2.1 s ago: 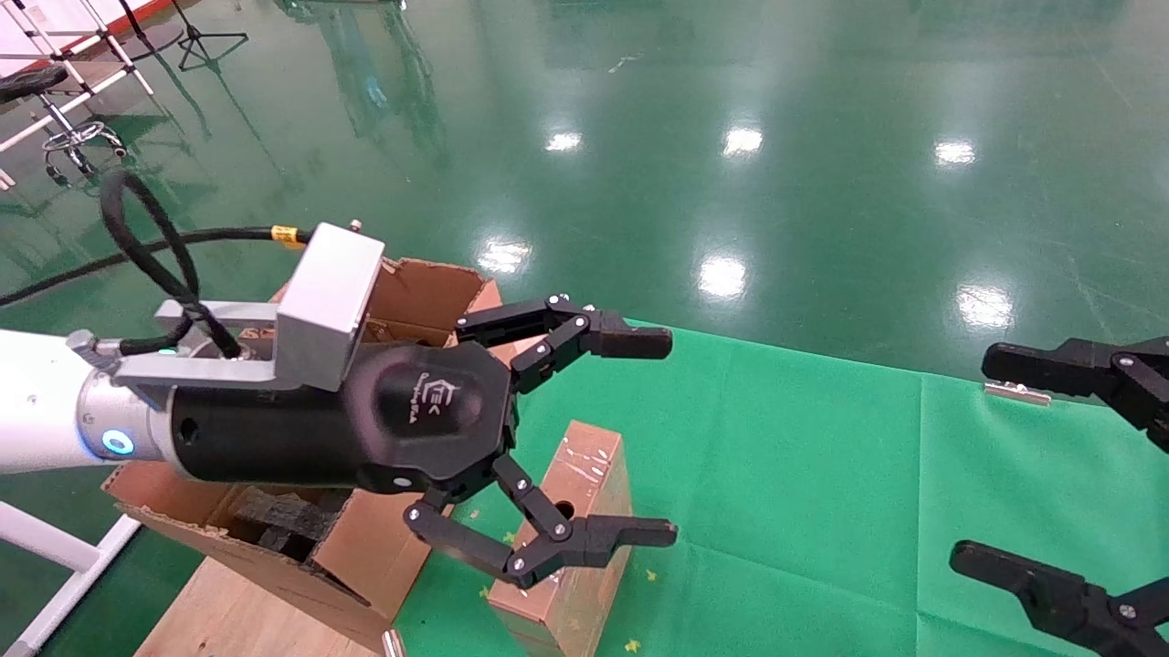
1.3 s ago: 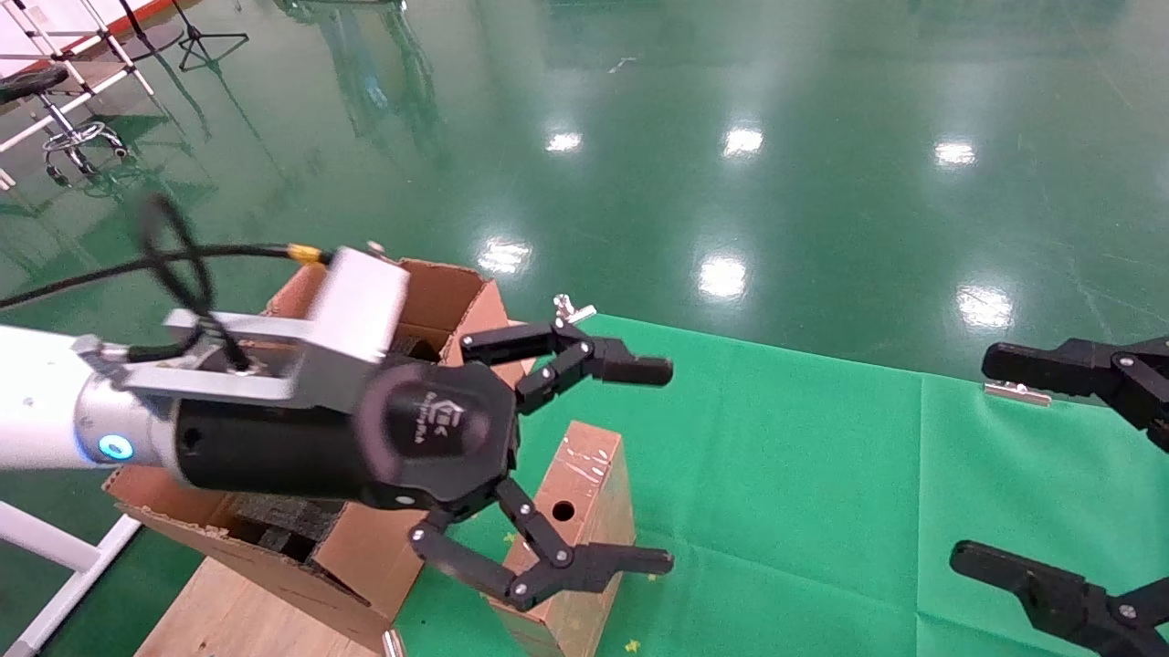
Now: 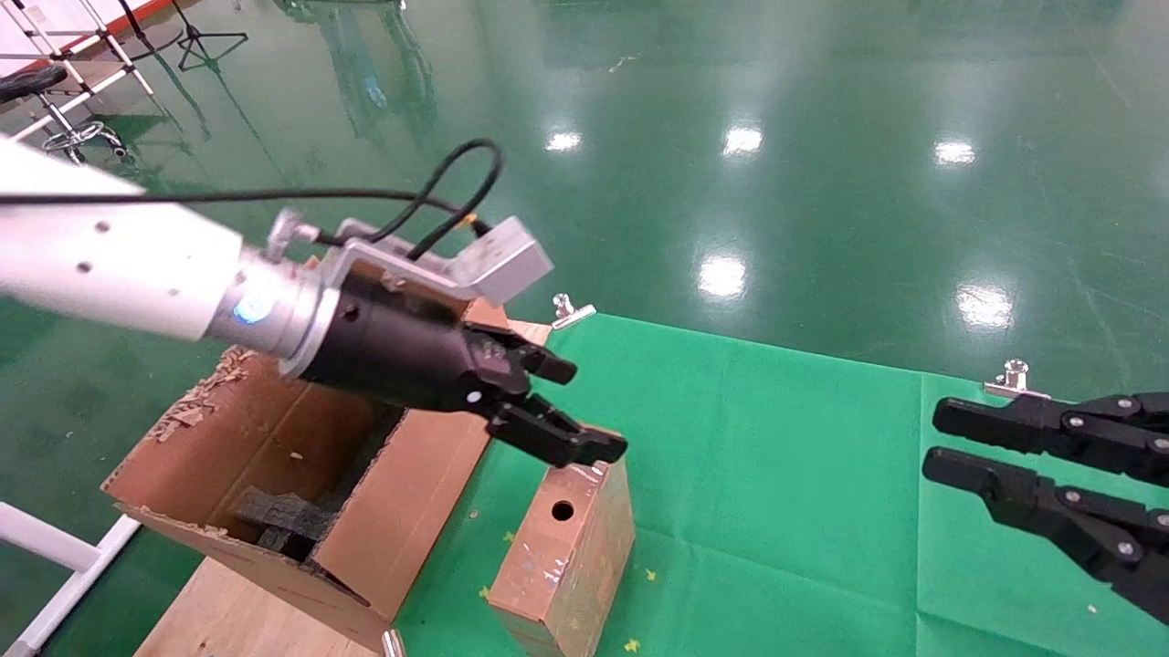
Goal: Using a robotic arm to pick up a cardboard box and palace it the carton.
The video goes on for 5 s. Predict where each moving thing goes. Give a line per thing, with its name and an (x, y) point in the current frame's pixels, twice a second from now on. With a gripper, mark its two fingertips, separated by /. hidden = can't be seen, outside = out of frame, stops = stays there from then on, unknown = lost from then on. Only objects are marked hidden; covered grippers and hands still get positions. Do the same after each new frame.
small brown cardboard box: (566, 540) (566, 540) (566, 540) (566, 540) (566, 540) (566, 540) (566, 540) (565, 544) (494, 341) (305, 282) (248, 362)
robot's left gripper: (624, 446)/(591, 377) (624, 429)/(588, 365) (623, 433)/(570, 382) (624, 514)/(565, 460) (618, 552)/(560, 494) (613, 559)/(557, 500) (613, 557)/(560, 503) (602, 537)/(566, 500) (506, 318)/(487, 303) (308, 238)/(289, 225) (254, 340)/(239, 328)
robot's right gripper: (1113, 521)/(1121, 466) (1112, 497)/(1113, 486) (1112, 496)/(1113, 487) (1112, 496)/(1113, 487) (1112, 496)/(1113, 487) (1112, 496)/(1114, 486) (1112, 506)/(1116, 478) (1121, 545)/(1134, 450) (1148, 593)/(1167, 425) (1166, 616)/outside (1167, 618)/outside

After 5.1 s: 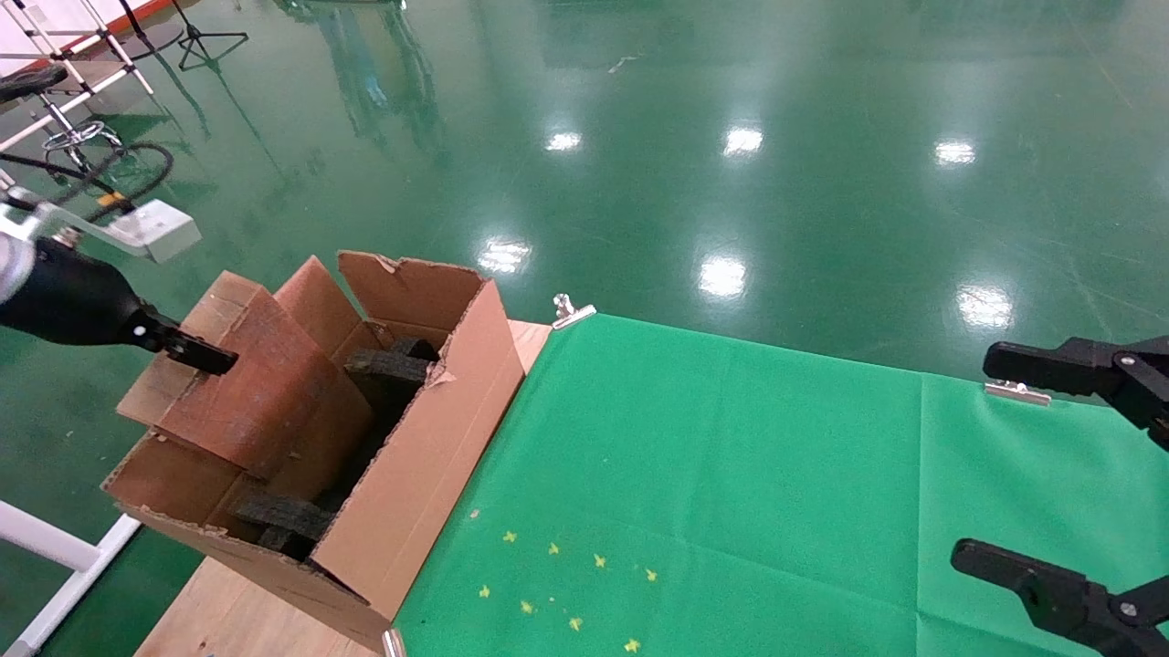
small brown cardboard box: (245, 383) (263, 394) (283, 414) (300, 431) (305, 436) (315, 445) (329, 456) (342, 467) stops
robot's left gripper: (251, 347)/(236, 336) (267, 365)/(253, 356) (286, 395)/(272, 387) (313, 421)/(301, 414) (316, 424)/(301, 416) (316, 409)/(287, 391) (345, 350)/(306, 319) (378, 353)/(339, 317) (483, 378)/(451, 337) (583, 400)/(558, 346) (654, 429)/(637, 342)

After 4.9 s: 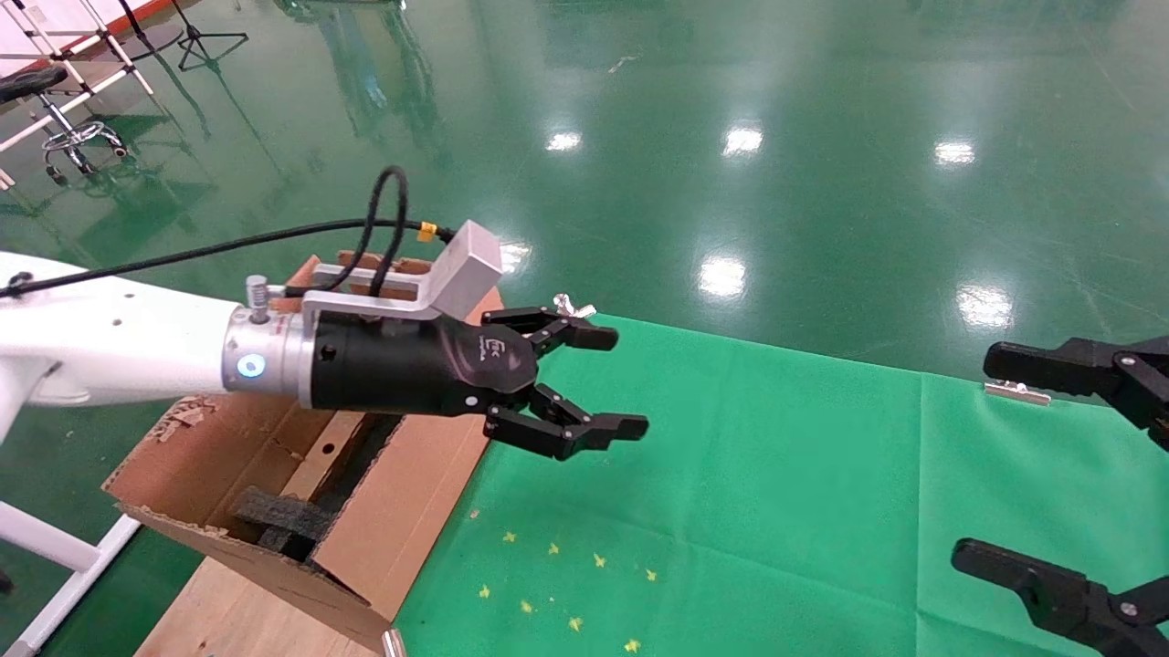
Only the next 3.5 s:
robot's left gripper: (644, 421)/(625, 342) (669, 496)/(665, 353) (664, 537)/(666, 367) (665, 524)/(666, 362) stops

